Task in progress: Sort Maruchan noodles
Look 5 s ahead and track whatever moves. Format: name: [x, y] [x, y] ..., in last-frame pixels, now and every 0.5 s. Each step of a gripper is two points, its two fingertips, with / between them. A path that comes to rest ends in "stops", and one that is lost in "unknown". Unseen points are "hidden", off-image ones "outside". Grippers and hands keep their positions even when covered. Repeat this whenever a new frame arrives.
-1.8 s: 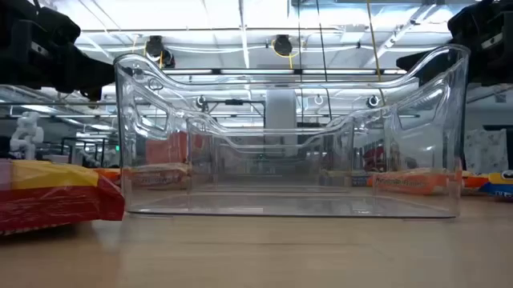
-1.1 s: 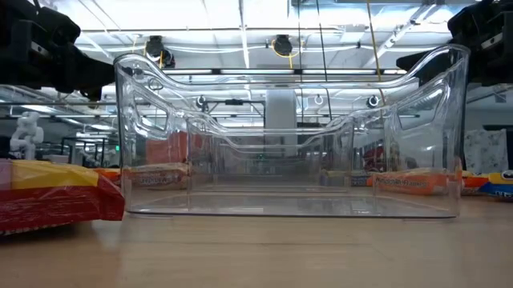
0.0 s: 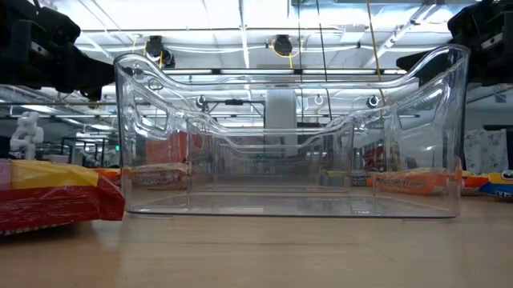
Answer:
robot's left gripper: [128, 74]/[128, 74] [128, 74]/[128, 74] [128, 74]/[128, 74] [128, 74]/[128, 74] [129, 73]/[129, 73] [129, 67]/[129, 67] [127, 25]/[127, 25] [134, 15]/[134, 15] [135, 47]/[135, 47] [136, 48]/[136, 48] [120, 96]/[118, 92]
robot's right gripper: [395, 73]/[395, 73] [395, 73]/[395, 73] [395, 73]/[395, 73] [395, 73]/[395, 73] [395, 73]/[395, 73] [395, 73]/[395, 73] [395, 74]/[395, 74] [393, 101]/[393, 101] [378, 88]/[378, 88] [352, 20]/[352, 20] [350, 48]/[350, 48]

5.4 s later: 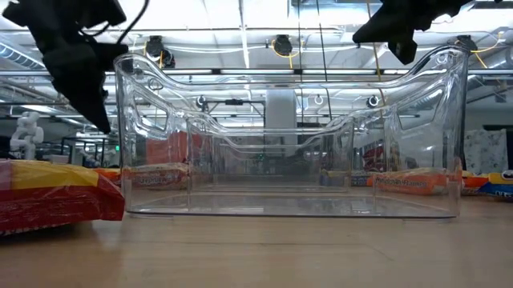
pinkish-red ramen packet: [159, 176] [159, 176] [159, 176] [157, 169] [155, 161] [153, 154] [183, 104] [218, 88] [233, 102] [235, 122] [234, 141]
robot's left gripper: [111, 134]/[110, 131] [110, 164]/[107, 167] [116, 177]/[116, 183] [125, 184]/[121, 191] [129, 181]/[129, 182] [147, 124]/[147, 124] [175, 85]/[175, 85] [202, 59]/[203, 59] [229, 79]/[230, 79] [231, 98]/[231, 99] [224, 109]/[226, 110]
robot's right gripper: [351, 46]/[351, 46] [351, 46]/[351, 46] [351, 46]/[351, 46] [351, 46]/[351, 46] [351, 46]/[351, 46] [351, 46]/[351, 46] [351, 46]/[351, 46] [346, 36]/[346, 36] [346, 34]/[346, 34] [352, 49]/[352, 49] [352, 49]/[352, 49]

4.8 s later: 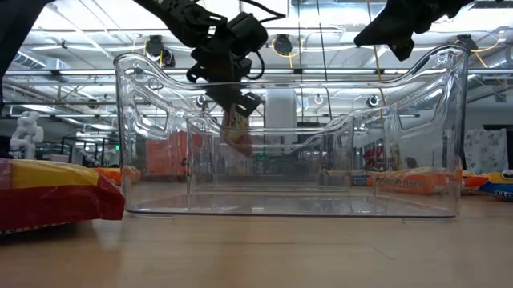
pinkish-red ramen packet: [236, 134] [238, 153] [267, 174] stops
orange ramen packet: [425, 182] [425, 182] [425, 182] [425, 182] [425, 182] [425, 182] [425, 182] [428, 180] [431, 177] [420, 171] [404, 163]
robot's left gripper: [226, 107]/[227, 107] [225, 113]/[230, 115] [226, 115]/[233, 120] [211, 65]/[216, 66] [190, 37]/[192, 34] [186, 38]/[187, 36] [187, 38]/[188, 36] [193, 36]/[194, 34] stops
robot's right gripper: [352, 49]/[352, 49] [352, 49]/[352, 49] [352, 49]/[352, 49] [353, 50]/[353, 50] [360, 65]/[360, 65] [407, 121]/[407, 121] [409, 153]/[422, 154] [404, 175]/[419, 175] [403, 190]/[417, 192] [398, 186]/[399, 187] [372, 154]/[372, 154]

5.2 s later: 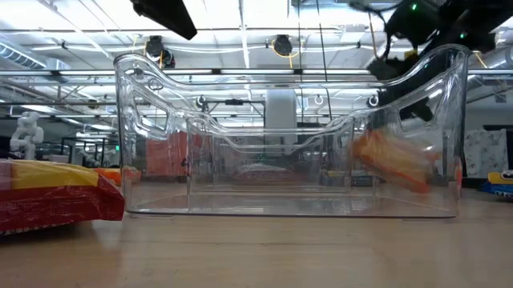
orange ramen packet: [398, 160] [371, 130] [331, 62] [301, 50] [304, 94] [306, 137] [293, 160] [282, 178] stops
robot's left gripper: [193, 39]/[196, 37] [184, 59]/[187, 57] [181, 58]/[184, 55] [177, 52]/[178, 49] [180, 55]/[181, 53] [181, 56]/[181, 54] [180, 56]/[181, 54] [179, 54]/[179, 51] [93, 67]/[90, 60] outside outside
robot's right gripper: [363, 130]/[363, 130] [352, 91]/[352, 91] [329, 27]/[329, 27] [298, 22]/[298, 22] [290, 74]/[290, 74] [294, 96]/[294, 97] [289, 84]/[291, 93] [299, 57]/[300, 68] [313, 48]/[314, 60] [325, 23]/[324, 38] [338, 3]/[334, 21]

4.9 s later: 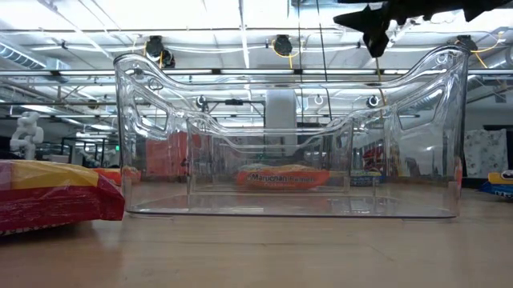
blue and yellow ramen packet: hidden hidden hidden hidden hidden hidden hidden [70, 52] [146, 22] [205, 37] [237, 119]
robot's left gripper: outside outside outside outside outside outside [19, 104]/[19, 104] [94, 54]/[94, 54] [171, 16]/[171, 16] [208, 43]/[208, 43] [222, 67]/[225, 65]
robot's right gripper: [335, 8]/[331, 25] outside/[342, 5] outside/[343, 13] outside/[345, 12] outside/[345, 12] outside/[344, 12] outside/[344, 13] outside/[344, 13] outside/[344, 13] [350, 1]/[345, 18] [350, 1]/[345, 18]

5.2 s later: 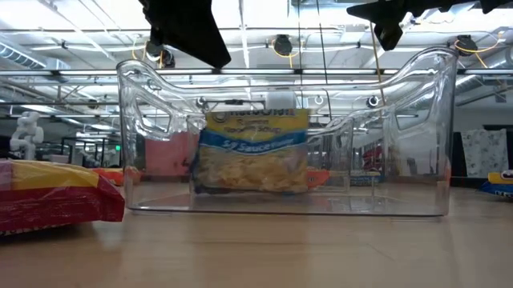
blue and yellow ramen packet: [250, 152] [254, 153] [258, 154] stops
blue and yellow ramen packet: [351, 178] [351, 178] [351, 178] [351, 178] [351, 178] [351, 178] [351, 178] [351, 178] [355, 174] [348, 124] [341, 74]
robot's left gripper: [222, 65]/[228, 61] [221, 63]/[225, 58] [223, 60]/[226, 55] [232, 50]/[237, 43] [231, 44]/[235, 36] [228, 41]/[232, 32] [226, 40]/[230, 30] [226, 40]/[229, 31] [226, 41]/[229, 32] [225, 50]/[229, 43] [229, 58]/[233, 53]
robot's right gripper: outside/[345, 18] outside/[345, 18] [346, 50]/[348, 59] [362, 92]/[370, 94] [374, 139]/[384, 137] [375, 166]/[387, 160] [374, 186]/[385, 178] [372, 192]/[377, 188] [370, 180]/[370, 180] [365, 107]/[365, 107] [349, 40]/[349, 40]

